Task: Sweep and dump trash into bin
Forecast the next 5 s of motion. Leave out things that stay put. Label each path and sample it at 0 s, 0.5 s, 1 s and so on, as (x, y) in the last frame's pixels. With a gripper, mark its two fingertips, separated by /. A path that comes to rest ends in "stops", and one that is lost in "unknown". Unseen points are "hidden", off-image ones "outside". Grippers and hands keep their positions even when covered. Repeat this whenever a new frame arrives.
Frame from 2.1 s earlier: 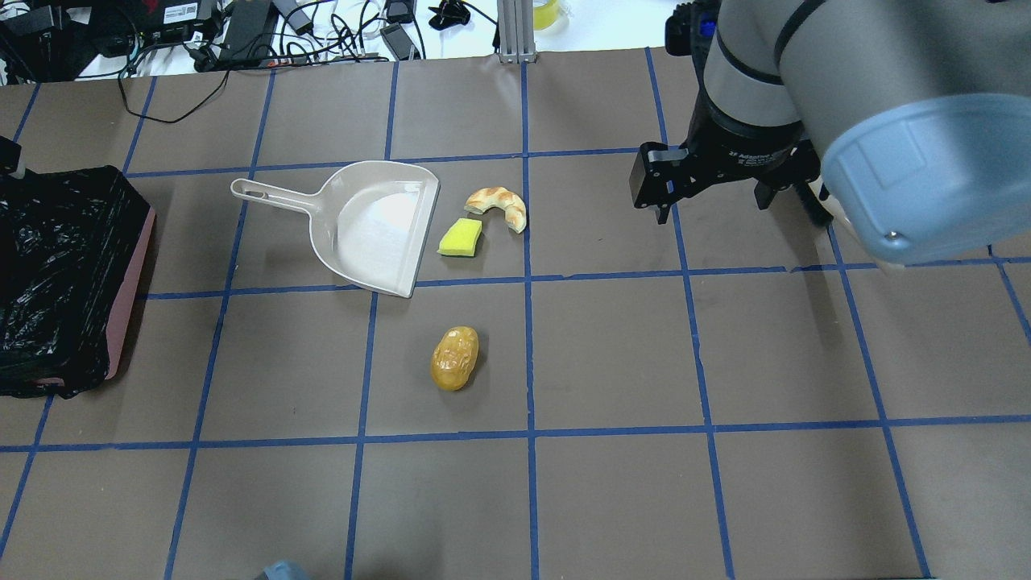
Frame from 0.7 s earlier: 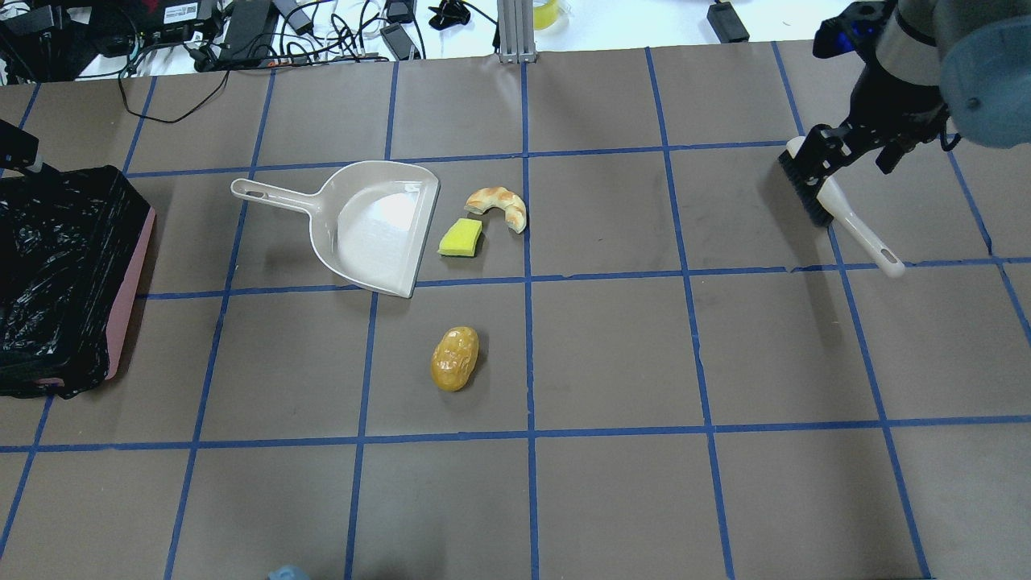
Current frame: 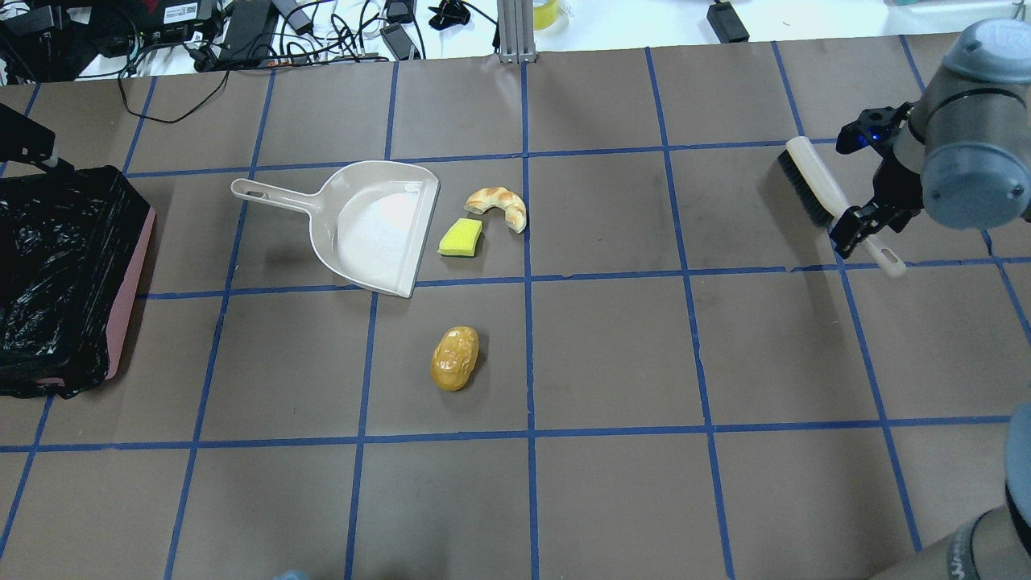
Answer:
white hand brush with black bristles: (834, 203) (834, 203) (827, 194) (818, 188) (811, 188) (810, 207) (810, 214) (820, 203) (773, 196) (684, 210) (565, 227)
robot's left gripper: (4, 195)/(71, 177) (65, 179)/(134, 158) (138, 170)/(212, 151) (172, 151)/(238, 156) (216, 136)/(247, 180) (256, 165)/(252, 214) (266, 174)/(255, 220) (271, 187)/(263, 223) (270, 199)/(267, 215) stops
robot's right gripper: (842, 253)/(892, 229) (855, 281)/(892, 262) (875, 260)/(887, 254) (862, 244)/(867, 242) (852, 251)/(857, 248) (840, 267)/(866, 255) (841, 266)/(863, 256) (849, 255)/(865, 249) (795, 251)/(814, 246) (691, 262)/(709, 256) (578, 280)/(594, 277)

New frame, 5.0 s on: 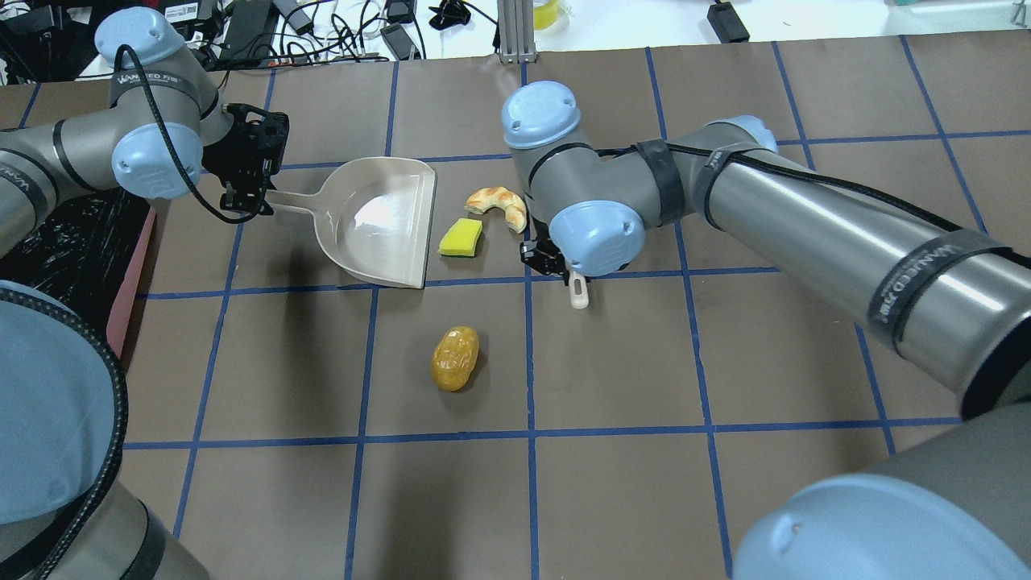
white dustpan: (358, 219) (358, 222) (358, 222) (358, 222) (358, 222) (358, 222) (358, 222) (355, 244) (350, 281) (346, 318) (345, 333)
white hand brush with black bristles: (556, 229) (449, 236) (429, 234) (461, 228) (519, 303) (532, 374) (533, 405) (526, 417) (513, 425) (499, 433) (480, 413)
croissant: (498, 206) (423, 204) (378, 206) (373, 211) (371, 213) (371, 213) (371, 213) (368, 233) (364, 269) (360, 306) (358, 321)
yellow-green sponge: (461, 238) hidden hidden (383, 267) (383, 267) (383, 267) (383, 267) (380, 289) (374, 328) (369, 366) (366, 382)
robot's left gripper: (273, 198)/(269, 215) (274, 201)/(270, 218) (274, 201)/(270, 218) (273, 200)/(269, 217) (272, 199)/(269, 216) (272, 199)/(269, 216) (272, 200)/(269, 217) (268, 201)/(264, 218) (261, 238)/(255, 255) (256, 286)/(249, 305) (254, 303)/(247, 323)
robot's right gripper: (569, 280)/(586, 277) (453, 285)/(469, 284) (380, 288)/(398, 289) (451, 268)/(470, 269) (516, 353)/(537, 355) (530, 427)/(551, 431) (522, 457)/(543, 462) (514, 471)/(535, 475) (507, 484)/(528, 488) (485, 489)/(505, 494) (453, 462)/(472, 466)

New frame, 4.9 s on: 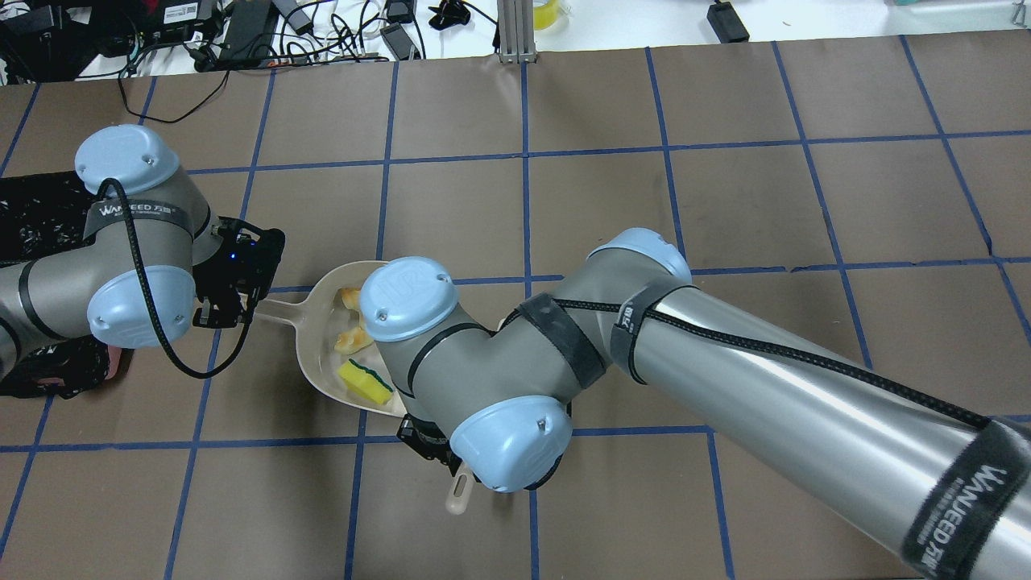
white dustpan: (345, 333) (345, 333) (345, 333) (345, 333) (345, 333) (345, 333) (345, 333) (344, 333) (331, 322) (271, 275) (211, 228)
white hand brush with black bristles: (487, 420) (451, 382) (399, 345) (394, 349) (390, 352) (408, 337) (438, 309) (564, 224) (669, 191) (739, 193) (808, 196)
croissant: (358, 321) (358, 321) hidden hidden hidden (345, 322) (345, 322) (344, 321) (333, 312) (271, 273) (209, 233)
yellow-green sponge: (366, 382) (364, 382) (351, 385) hidden hidden (348, 382) (348, 382) (347, 381) (336, 369) (280, 323) (224, 277)
yellow potato: hidden hidden hidden hidden hidden hidden (375, 350) (375, 348) (362, 336) (300, 286) (239, 235)
robot's left gripper: (255, 302)/(248, 322) (254, 305)/(248, 325) (254, 305)/(248, 325) (254, 305)/(248, 325) (254, 304)/(248, 324) (254, 304)/(248, 324) (254, 304)/(248, 324) (253, 303)/(247, 323) (237, 299)/(232, 319) (201, 287)/(199, 307) (95, 252)/(96, 271)
robot's right gripper: (460, 470)/(480, 474) (414, 424)/(433, 426) (382, 399)/(401, 402) (390, 401)/(409, 403) (366, 407)/(385, 410) (393, 394)/(413, 394) (449, 367)/(468, 365) (588, 269)/(608, 267) (756, 225)/(776, 223) (838, 224)/(856, 222) (845, 245)/(863, 243)

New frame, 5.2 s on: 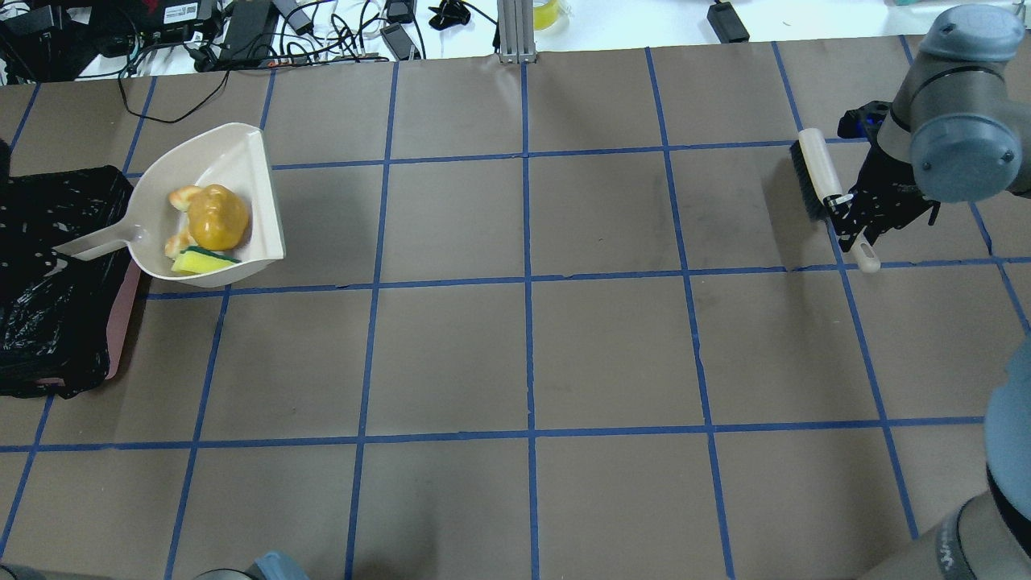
white dustpan: (190, 211) (81, 198) (23, 217) hidden hidden hidden hidden hidden hidden hidden hidden
croissant: (187, 219) (77, 213) (10, 224) hidden hidden hidden hidden (53, 275) stops
yellow-green sponge: (205, 261) (93, 246) (19, 266) hidden hidden hidden hidden (10, 342) stops
yellow potato: (217, 217) (105, 203) (35, 225) (23, 243) (11, 262) (8, 277) (35, 283) (62, 288) stops
robot's left gripper: (55, 251)/(57, 270) outside outside outside outside outside outside outside outside outside outside
robot's right gripper: (843, 250)/(861, 248) (836, 247)/(868, 244) (838, 217)/(902, 210) (849, 169)/(921, 161) (797, 160)/(877, 155) (750, 169)/(831, 167) (752, 156)/(840, 154) (761, 145)/(856, 143) stops

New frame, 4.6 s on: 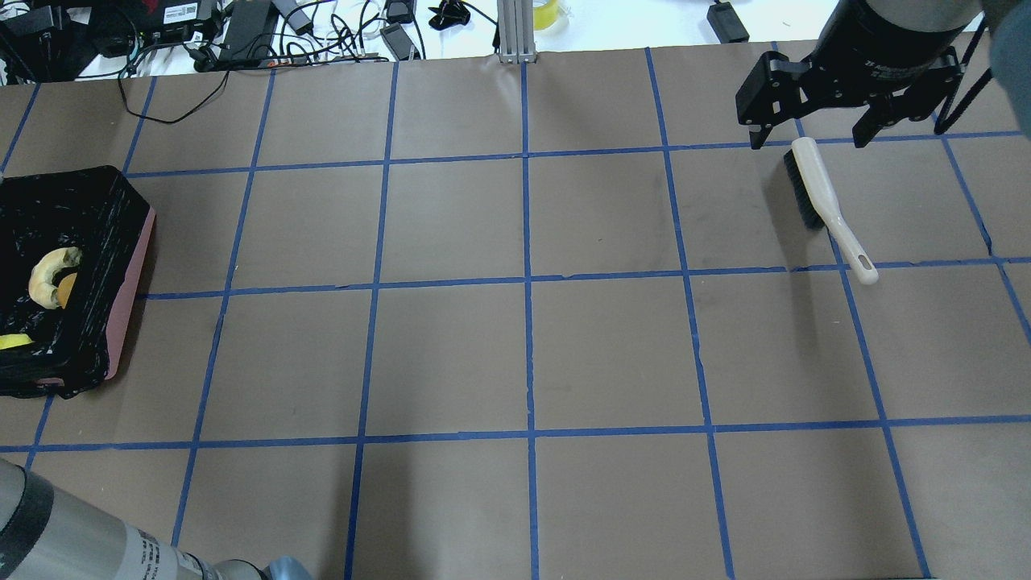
white dustpan: hidden hidden hidden (193, 139) (281, 133) (313, 157) (333, 186) (351, 216) (356, 225) stops
robot's left gripper: outside outside outside (79, 112)/(74, 134) (180, 129)/(179, 148) (219, 150)/(216, 168) (259, 181)/(255, 198) (270, 204)/(265, 220) (274, 187)/(265, 224) (266, 163)/(269, 209) (287, 145)/(325, 188)

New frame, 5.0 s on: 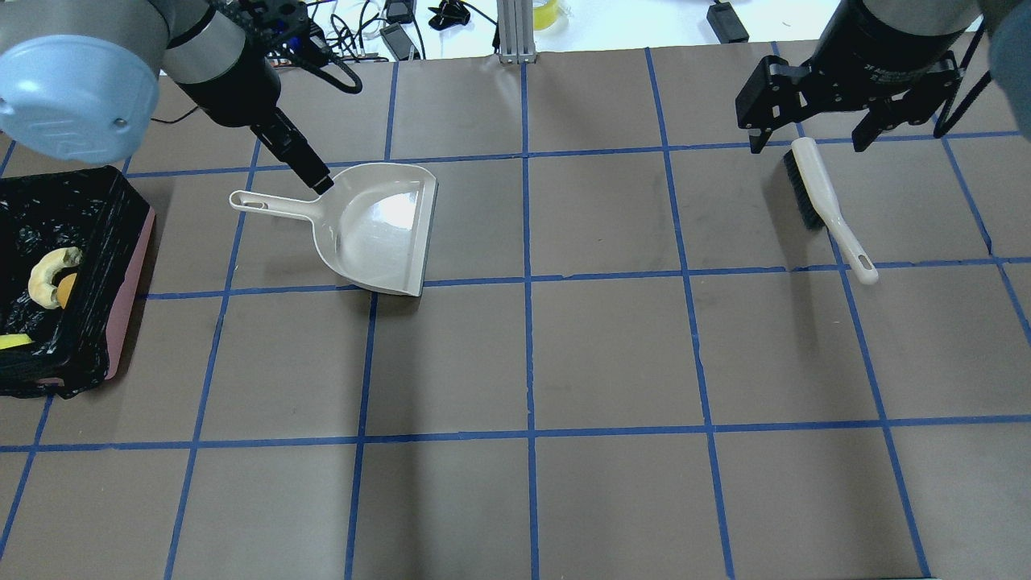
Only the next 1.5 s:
robot's left gripper: (285, 146)/(326, 188) (241, 156)/(311, 177) (229, 174)/(309, 175) (227, 181)/(307, 180)

